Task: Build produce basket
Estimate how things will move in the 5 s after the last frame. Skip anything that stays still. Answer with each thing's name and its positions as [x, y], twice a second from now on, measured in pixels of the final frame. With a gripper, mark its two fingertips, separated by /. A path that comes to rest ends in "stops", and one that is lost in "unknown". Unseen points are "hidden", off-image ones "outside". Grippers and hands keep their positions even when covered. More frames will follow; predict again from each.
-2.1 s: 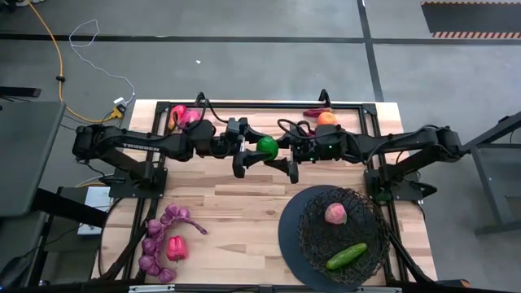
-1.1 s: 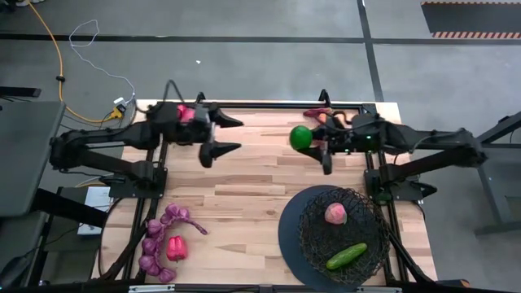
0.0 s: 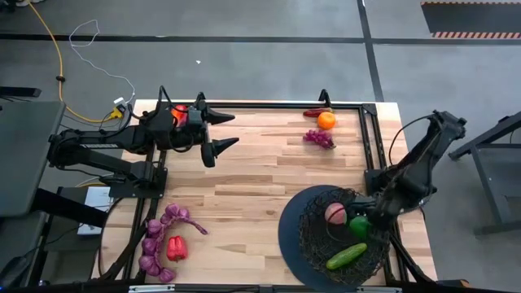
robot's right gripper: [369, 237]/[371, 227] [367, 234]/[372, 223] [362, 233]/[367, 223] [361, 235]/[369, 219] [366, 227]/[374, 207] [347, 153]/[356, 135] [322, 182]/[327, 164] [326, 159]/[319, 140] [317, 137]/[320, 123] [318, 114]/[339, 113] [322, 118]/[341, 119]

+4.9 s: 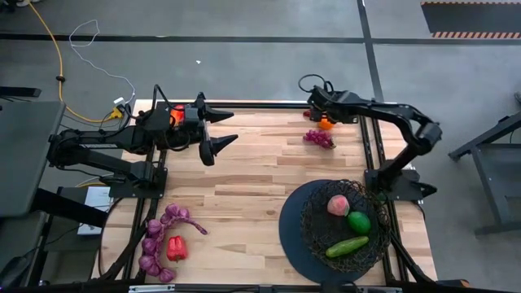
orange: [326, 120] [326, 121] [327, 121] [323, 112] [299, 121] [289, 147] [308, 180] [325, 211] stops
robot's right gripper: [322, 118]/[341, 119] [318, 119]/[336, 123] [321, 120]/[336, 123] [319, 107]/[332, 106] [294, 135]/[299, 124] [288, 149]/[290, 135] [312, 189]/[313, 177] [328, 224]/[332, 212] [325, 218]/[330, 205] stops

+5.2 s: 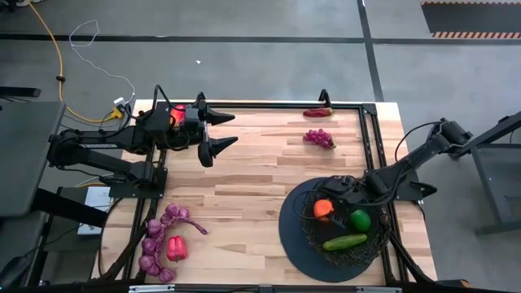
robot's left gripper: [235, 117]/[238, 138] [235, 117]/[238, 137] [235, 117]/[238, 137] [235, 120]/[239, 140] [239, 132]/[241, 149] [236, 125]/[241, 140] [191, 113]/[206, 120] [177, 120]/[192, 124] [177, 118]/[193, 122] stops
robot's right gripper: [326, 216]/[332, 198] [307, 167]/[312, 144] [291, 167]/[294, 148] [284, 146]/[287, 127] stops

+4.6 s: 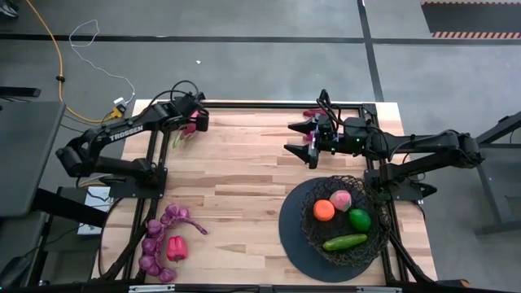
pink dragon fruit: [189, 125] [188, 126] [188, 127] [188, 127] [204, 122] [223, 125] [230, 140] [230, 139] [244, 147] [256, 154] [260, 156]
robot's left gripper: [179, 119]/[198, 121] [178, 121]/[197, 126] [180, 125]/[198, 131] [181, 126]/[198, 132] [195, 120]/[209, 124] [221, 123]/[225, 134] [229, 138]/[231, 152] [228, 136]/[231, 151] [235, 144]/[236, 159] [254, 151]/[257, 166] [257, 151]/[261, 165]
robot's right gripper: [284, 146]/[288, 128] [284, 146]/[288, 128] [284, 146]/[288, 128] [284, 144]/[288, 127] [284, 144]/[288, 127] [284, 144]/[288, 128] [284, 141]/[289, 125] [284, 141]/[289, 126] [282, 147]/[285, 130] [269, 162]/[269, 142] [265, 166]/[266, 147]

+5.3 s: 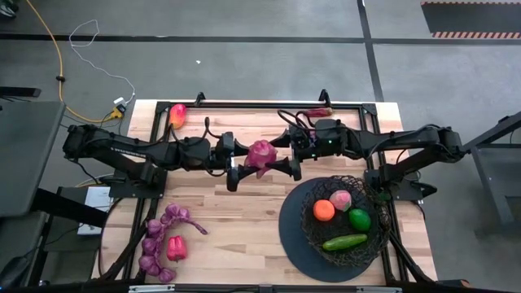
pink dragon fruit: [260, 156] [274, 149] [288, 141] [292, 143] [305, 164] [334, 208] [340, 223] [338, 225] stops
robot's left gripper: [258, 152]/[261, 167] [253, 151]/[255, 170] [221, 122]/[223, 142] stops
robot's right gripper: [265, 166]/[266, 147] [271, 161]/[271, 147] [295, 146]/[298, 132] [294, 148]/[297, 134] [308, 159]/[310, 145] [337, 216]/[341, 205] [335, 227]/[340, 213] [333, 230]/[338, 214] [333, 231]/[337, 214] [339, 232]/[340, 212] [311, 192]/[314, 174]

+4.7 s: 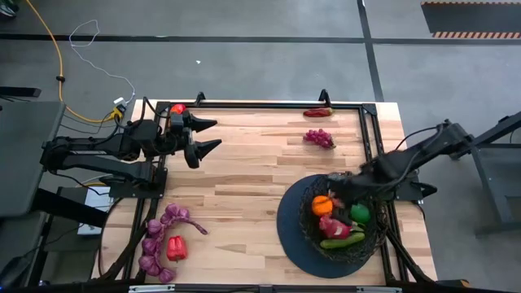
robot's left gripper: [217, 123]/[222, 140] [218, 123]/[221, 141] [218, 123]/[221, 140] [218, 122]/[221, 139] [196, 108]/[211, 115] [169, 122]/[188, 123] [171, 124]/[187, 119] [168, 126]/[184, 121] [171, 127]/[180, 124] [180, 126]/[182, 126] [194, 117]/[195, 117]
robot's right gripper: [330, 218]/[335, 200] [302, 176]/[307, 157] [273, 148]/[279, 127] [270, 136]/[277, 117] [271, 133]/[278, 115] [271, 133]/[278, 115] [271, 138]/[278, 120] stops

